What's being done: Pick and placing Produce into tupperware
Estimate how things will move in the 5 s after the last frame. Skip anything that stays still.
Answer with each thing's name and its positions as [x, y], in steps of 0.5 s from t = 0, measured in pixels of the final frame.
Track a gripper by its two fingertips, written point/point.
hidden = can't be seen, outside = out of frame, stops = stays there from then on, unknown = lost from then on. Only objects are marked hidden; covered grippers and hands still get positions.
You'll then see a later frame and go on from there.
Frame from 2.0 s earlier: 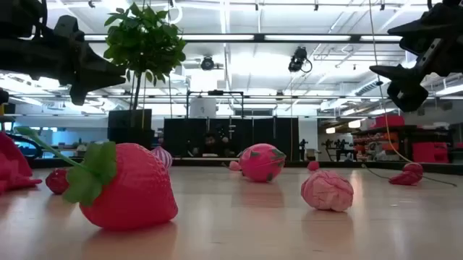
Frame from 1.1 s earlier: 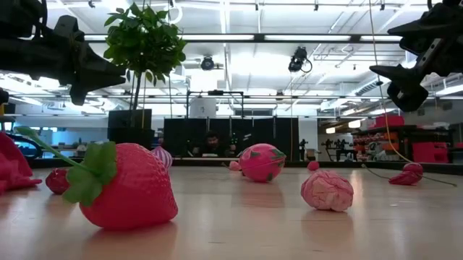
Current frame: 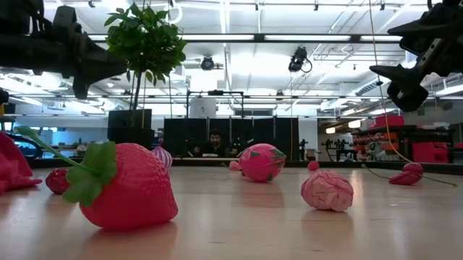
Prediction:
robot's left gripper: [127, 69]/[127, 62] [117, 18]/[117, 11] outside outside outside outside [133, 4]/outside [164, 48]/[168, 44] [175, 81]/[178, 78] [184, 83]/[188, 80] [185, 83]/[189, 80]
robot's right gripper: [388, 34]/[371, 69] [388, 34]/[371, 68] [374, 14]/[360, 44] outside outside outside outside outside/[273, 3] outside/[267, 14] outside/[263, 13] [386, 75]/[391, 82]

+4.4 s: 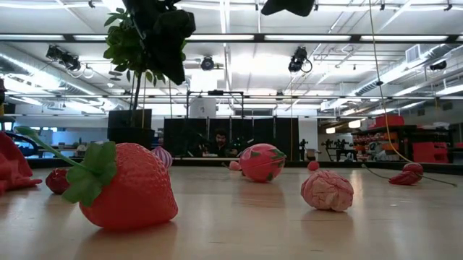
round red fruit with stem: [413, 172] [413, 172] [413, 172] [413, 172] [413, 172] [411, 161] [409, 118] hidden hidden hidden hidden
robot's left gripper: [182, 84]/[186, 81] [185, 83]/[189, 80] [186, 82]/[190, 79] [186, 82]/[190, 79] [190, 80]/[194, 77] [191, 80]/[195, 76] [192, 79]/[196, 76] [198, 75]/[203, 71] stops
robot's right gripper: outside/[266, 12] [364, 59]/[366, 70] [407, 145]/[418, 144] [406, 173]/[421, 169] [405, 184]/[417, 182] [405, 183]/[412, 182] [430, 80]/[434, 92] outside outside [383, 74]/[388, 92] [361, 156]/[365, 160]

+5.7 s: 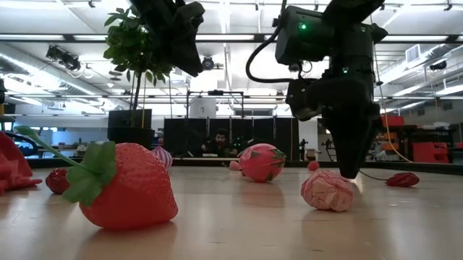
robot's right gripper: [345, 176]/[350, 177] [348, 176]/[348, 176] [373, 73]/[373, 73] outside outside [393, 48]/[391, 61] [312, 40]/[313, 41] [298, 50]/[303, 54] [296, 66]/[308, 73] [297, 103]/[308, 105] [301, 148]/[314, 148]

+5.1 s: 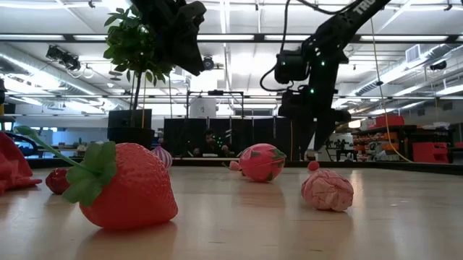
small pinkish-red berry: [313, 166] [313, 166] [313, 166] [313, 166] [313, 166] [313, 166] [318, 155] [326, 137] [406, 89] hidden hidden
robot's right gripper: [303, 152]/[315, 152] [307, 168]/[320, 165] [303, 168]/[315, 166] [303, 168]/[315, 166] [309, 172]/[320, 170] [306, 173]/[318, 171] [306, 173]/[314, 172] [306, 154]/[315, 156] [381, 73]/[389, 86] outside outside

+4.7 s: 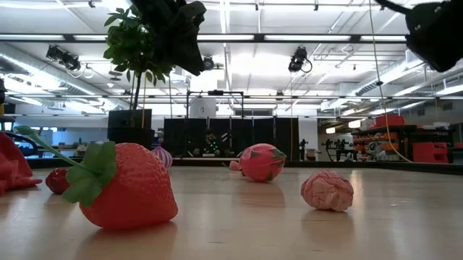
pink dragon fruit: [262, 162] [262, 162] [262, 162] [262, 162] [262, 162] [262, 162] [260, 162] [258, 162] [257, 162] [255, 162] [297, 128]
robot's left gripper: [200, 74]/[205, 70] [200, 74]/[205, 70] [201, 74]/[204, 71] [214, 60]/[216, 57] [230, 71]/[227, 64] [264, 92]/[243, 84] [282, 140]/[255, 150] [269, 148]/[248, 154] [267, 164]/[245, 172] [267, 177]/[250, 184] [279, 162]/[275, 162]
robot's right gripper: outside outside outside [332, 80]/[345, 94] [318, 91]/[329, 101] [316, 100]/[326, 107] [315, 102]/[325, 108] stops

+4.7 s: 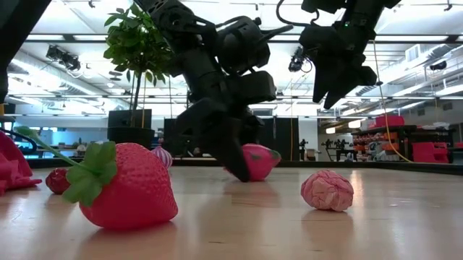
pink dragon fruit: [255, 162] [324, 105] [394, 47] [450, 1] hidden hidden hidden hidden hidden hidden hidden
robot's left gripper: [265, 178]/[252, 183] [312, 119]/[316, 112] outside outside outside outside outside [362, 63]/[385, 30] [246, 124]/[261, 101] [115, 96]/[171, 54] [43, 88]/[102, 56]
robot's right gripper: [315, 102]/[325, 108] [340, 112]/[349, 114] [421, 111]/[425, 106] [415, 113]/[418, 109] [410, 114]/[412, 111] [402, 115]/[404, 113] [397, 116]/[400, 114] [398, 116]/[401, 114] [396, 116]/[395, 115] [395, 116]/[393, 115] [391, 116]/[388, 115]

